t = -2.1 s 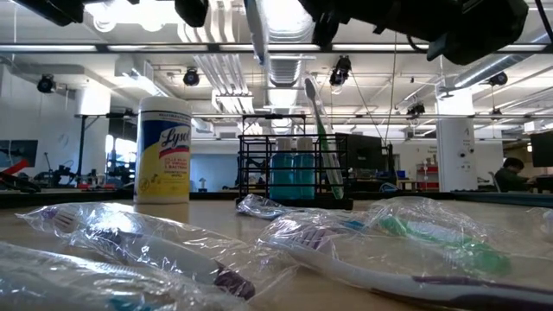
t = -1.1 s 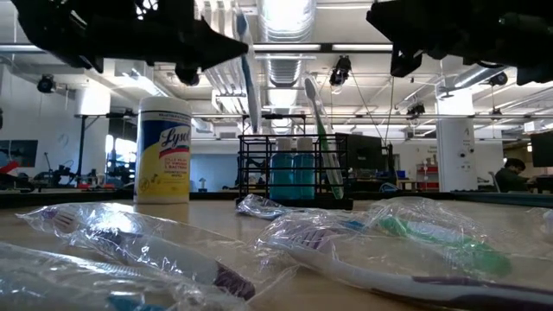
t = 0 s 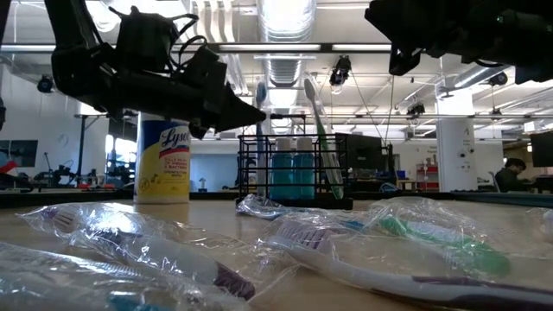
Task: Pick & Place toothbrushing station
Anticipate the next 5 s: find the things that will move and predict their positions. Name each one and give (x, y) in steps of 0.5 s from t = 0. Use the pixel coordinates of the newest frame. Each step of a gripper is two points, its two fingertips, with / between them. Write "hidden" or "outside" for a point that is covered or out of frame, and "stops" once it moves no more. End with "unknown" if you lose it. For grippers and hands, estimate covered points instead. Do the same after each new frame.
wrapped blue toothbrush: (261, 140) (248, 139) stops
wrapped blue toothbrush: (302, 216) (302, 216) (302, 216) (302, 216) (302, 216) (302, 216) (302, 216) (302, 216) (298, 200) (278, 118) (257, 36)
robot's left gripper: (263, 115)/(266, 112) (259, 106)/(269, 90) (218, 35)/(211, 6) (171, 27)/(171, 26) (148, 44)/(148, 43) (146, 45)/(144, 43) (145, 48)/(143, 46) (139, 49)/(136, 46) (138, 49)/(135, 46) stops
robot's right gripper: (369, 7)/(366, 12) (369, 7)/(366, 12) (369, 10)/(365, 15) (369, 12)/(365, 17) (365, 24)/(361, 29) (313, 110)/(314, 114) (276, 147)/(279, 148) (274, 210)/(288, 204) (278, 230)/(293, 223) (268, 219)/(269, 219) (208, 64)/(208, 64)

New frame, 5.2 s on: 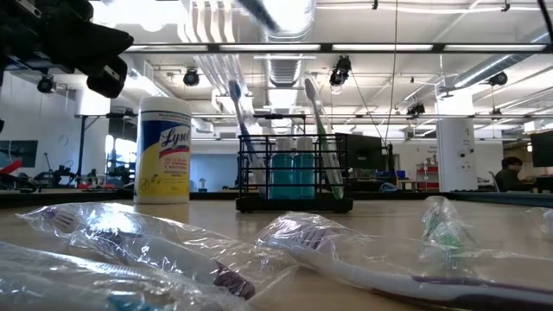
wrapped blue toothbrush: (249, 3) (283, 13) (298, 32) (295, 42) (291, 45) (292, 48) (294, 52) (291, 51) (276, 45) (190, 38) (145, 53)
robot's left gripper: (132, 48)/(129, 45) (130, 50)/(127, 47) (155, 33)/(152, 29) (198, 12)/outside (250, 1)/outside outside outside outside outside outside outside
robot's right gripper: outside outside outside outside (284, 2)/(284, 3) (284, 7)/(284, 8) (286, 16)/(286, 17) (286, 15)/(286, 16) outside/(291, 10) outside outside

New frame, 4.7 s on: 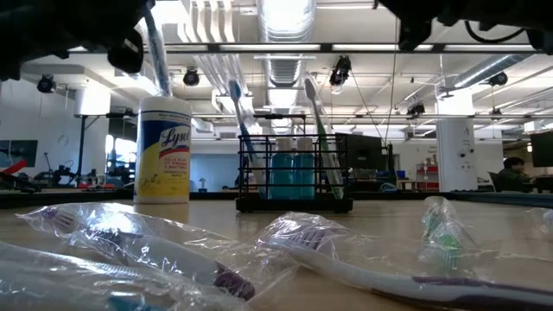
wrapped blue toothbrush: (156, 41) (137, 60) (173, 30) (225, 49) (259, 75) (260, 90) (261, 102) (258, 100) (255, 103) (254, 107) (253, 110)
robot's left gripper: outside (133, 1)/outside outside (245, 15)/(245, 14) (264, 56)/(264, 55) (265, 72)/(265, 71) (262, 76)/(266, 73) (259, 75)/(266, 68) (251, 60)/(258, 51) (248, 73)/(254, 64) (247, 83)/(249, 81)

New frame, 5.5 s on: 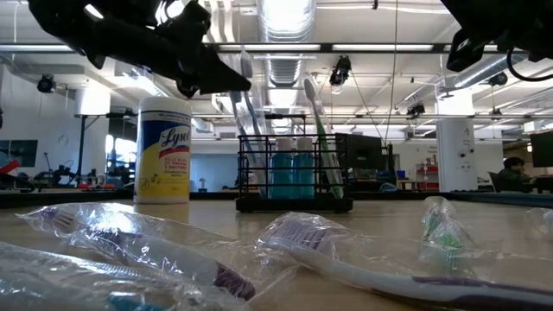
wrapped blue toothbrush: (253, 114) (252, 114) (252, 117) (252, 119) (252, 129) (251, 135) (254, 140) stops
robot's left gripper: (249, 81)/(250, 80) (250, 74)/(253, 66) (242, 48)/(246, 36) (245, 68)/(248, 57) (251, 62)/(251, 62) (250, 71)/(250, 71) (254, 80)/(254, 80) (258, 68)/(260, 64) (256, 64)/(260, 57) outside (138, 5)/(138, 4)

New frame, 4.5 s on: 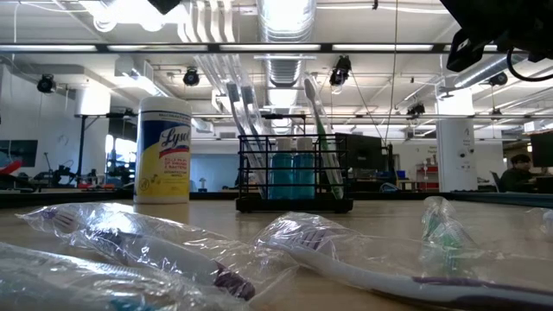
robot's left gripper: outside (138, 5)/(138, 4) (128, 50)/(128, 50) (123, 74)/(123, 74) (125, 75)/(125, 74) (126, 75)/(124, 73) (123, 85)/(122, 84) (123, 84)/(122, 83) (121, 86)/(121, 86) (112, 75)/(111, 74) (109, 87)/(109, 87)
robot's right gripper: outside outside outside outside (423, 14)/(422, 14) (405, 8)/(405, 8) (353, 43)/(353, 43) (389, 14)/(389, 15) (453, 76)/(455, 78) (423, 93)/(453, 107) (412, 191)/(453, 197)

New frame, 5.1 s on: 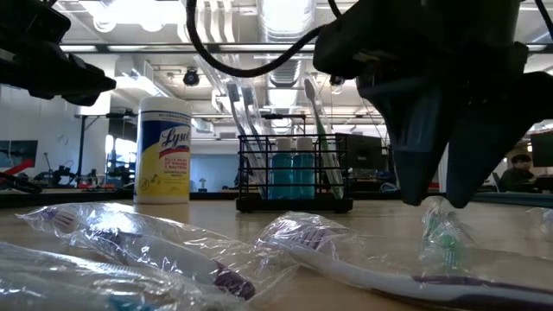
wrapped green toothbrush: (444, 234) (466, 230) (447, 194) (391, 35) (383, 3) (349, 3) (337, 18) (329, 54) (322, 90) (324, 103) (320, 124)
robot's left gripper: (109, 88)/(108, 88) (109, 89)/(108, 89) (108, 91)/(108, 91) (108, 91)/(108, 91) (110, 87)/(109, 86) (115, 68)/(114, 68) (122, 49)/(121, 48) (131, 64)/(131, 63) (131, 64)/(131, 64) (131, 69)/(131, 68) (131, 69)/(131, 69)
robot's right gripper: (416, 200)/(458, 205) (418, 234)/(444, 232) (383, 216)/(386, 216) (320, 22)/(321, 23) outside outside outside (339, 43)/(340, 43) (318, 72)/(318, 73) (318, 88)/(318, 88) (311, 109)/(312, 109)

